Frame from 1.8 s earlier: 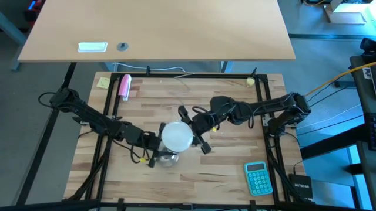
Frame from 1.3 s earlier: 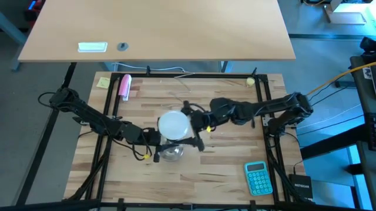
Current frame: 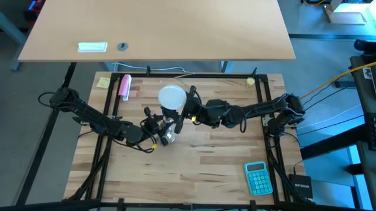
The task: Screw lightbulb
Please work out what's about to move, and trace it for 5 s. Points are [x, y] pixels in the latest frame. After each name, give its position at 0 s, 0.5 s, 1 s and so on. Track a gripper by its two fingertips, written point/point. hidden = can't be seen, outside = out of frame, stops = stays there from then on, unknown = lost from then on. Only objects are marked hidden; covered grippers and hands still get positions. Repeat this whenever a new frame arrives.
white light bulb: [172, 99] [174, 106] [176, 113] [177, 117] [173, 108] [169, 100] [174, 116] [180, 131] [178, 128] [171, 110] [166, 98]
silver lamp base with black socket: [167, 128] [169, 133] [170, 137] [171, 140] [170, 134] [168, 128] [169, 138] [170, 148] [170, 147] [167, 135] [165, 126]
robot's left gripper: [172, 115]/[175, 120] [179, 137]/[179, 143] [180, 140]/[179, 146] [178, 129]/[179, 135] [172, 115]/[175, 120] [172, 115]/[175, 119] [174, 121]/[176, 127] [179, 144]/[178, 150] [179, 140]/[179, 147] [172, 117]/[174, 122] [168, 112]/[171, 117]
robot's right gripper: [161, 106]/[166, 95] [167, 133]/[166, 125] [167, 133]/[166, 123] [172, 124]/[175, 106] [170, 114]/[177, 98] [161, 106]/[169, 91] [165, 116]/[167, 108] [175, 145]/[172, 137] [171, 135]/[168, 120] [180, 118]/[186, 102] [161, 109]/[168, 95]

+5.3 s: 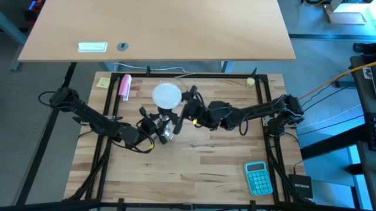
white light bulb: [166, 98] [176, 116] [187, 135] [179, 121] [168, 96] [167, 93] [174, 117] [178, 128] [173, 112] [168, 97] [168, 95]
silver lamp base with black socket: [164, 126] [166, 137] [166, 154] [170, 148] [165, 127] [163, 124] [165, 139] [165, 148] [164, 139] [162, 130] [161, 128]
robot's left gripper: [168, 112]/[171, 117] [174, 124]/[176, 130] [177, 151]/[174, 158] [180, 139]/[179, 145] [169, 114]/[173, 118] [167, 111]/[171, 116] [169, 116]/[172, 121] [174, 151]/[171, 158] [175, 146]/[174, 152] [169, 117]/[171, 123] [167, 114]/[170, 119]
robot's right gripper: [160, 106]/[166, 93] [166, 118]/[167, 110] [177, 150]/[173, 142] [173, 133]/[173, 111] [171, 114]/[178, 98] [160, 101]/[169, 87] [160, 104]/[163, 97] [178, 150]/[172, 142] [171, 142]/[165, 126] [170, 119]/[174, 101] [161, 103]/[169, 88]

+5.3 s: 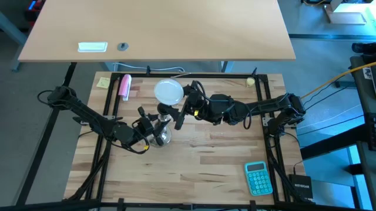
white light bulb: [169, 94] [169, 107] [172, 115] [172, 110] [164, 90] [159, 82] [160, 82] [163, 96] [163, 101] [159, 95] [156, 88]
silver lamp base with black socket: [161, 128] [163, 134] [163, 141] [162, 139] [159, 127] [157, 123] [157, 123] [161, 130] [162, 133] [160, 129] [159, 126]
robot's left gripper: [167, 114]/[170, 119] [169, 121]/[171, 127] [173, 147]/[170, 153] [173, 128]/[174, 135] [164, 110]/[167, 115] [161, 107]/[165, 112] [161, 106]/[165, 111] [162, 108]/[165, 113] [171, 150]/[168, 157] [174, 137]/[173, 143] [163, 111]/[167, 116]
robot's right gripper: [160, 102]/[167, 88] [161, 111]/[162, 103] [176, 141]/[170, 134] [167, 126]/[164, 108] [168, 107]/[174, 91] [158, 94]/[166, 80] [150, 94]/[158, 79] [153, 94]/[156, 87] [170, 143]/[164, 136] [161, 135]/[156, 120] [162, 105]/[169, 88]

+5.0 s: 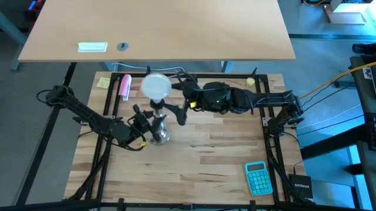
white light bulb: [156, 88] [156, 88] [155, 101] [174, 139] [186, 130] [198, 121] [208, 121] [211, 123] [208, 131] [200, 136] [198, 137]
silver lamp base with black socket: [159, 126] [157, 125] [159, 131] [164, 156] [165, 145] [166, 133] [166, 127] stops
robot's left gripper: [163, 111]/[167, 116] [161, 108]/[165, 112] [162, 115]/[165, 120] [169, 152]/[166, 159] [169, 123]/[170, 129] [172, 115]/[174, 121] [172, 118]/[173, 124] [162, 119]/[163, 129] [159, 130]/[158, 143] [175, 152]/[174, 165] [194, 139]/[197, 151]
robot's right gripper: [162, 105]/[169, 88] [147, 97]/[155, 83] [147, 106]/[149, 99] [170, 154]/[163, 148] [183, 114]/[184, 106] [202, 115]/[205, 109] [212, 125]/[214, 120] [217, 129]/[219, 125] [212, 137]/[214, 132] [202, 144]/[204, 138] [199, 143]/[201, 138]

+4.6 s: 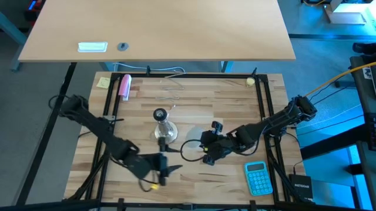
white light bulb: [198, 137] [198, 136] [198, 136] [200, 137] [203, 137] [211, 138] [216, 135] stops
robot's left gripper: [181, 152]/[181, 164] [194, 137]/[197, 149] [198, 130]/[202, 141] [194, 128]/[198, 139] [193, 130]/[196, 141] [190, 133]/[192, 145] [176, 140]/[178, 153] stops
robot's right gripper: [200, 145]/[202, 139] [199, 144]/[201, 138] [199, 143]/[201, 137] [202, 145]/[204, 139] [208, 146]/[210, 140] [217, 144]/[218, 139] [227, 136]/[229, 131] [227, 137]/[230, 133] [223, 137]/[226, 132] [223, 136]/[226, 129] [227, 136]/[231, 126]

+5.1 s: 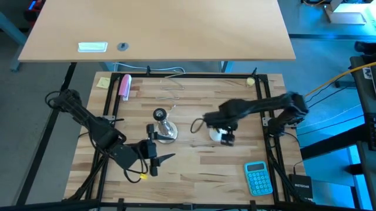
robot's left gripper: [175, 140]/[176, 153] [156, 129]/[157, 143] [146, 117]/[148, 128] [145, 120]/[145, 132] [140, 118]/[139, 129] [139, 117]/[138, 128] [142, 112]/[142, 122] [144, 108]/[145, 117] stops
robot's right gripper: [228, 137]/[231, 126] [226, 131]/[226, 117] [237, 125]/[236, 112] [232, 131]/[229, 118] [227, 131]/[225, 119] [231, 125]/[230, 114] [235, 126]/[233, 117] [233, 125]/[233, 115] [232, 119]/[233, 110] stops

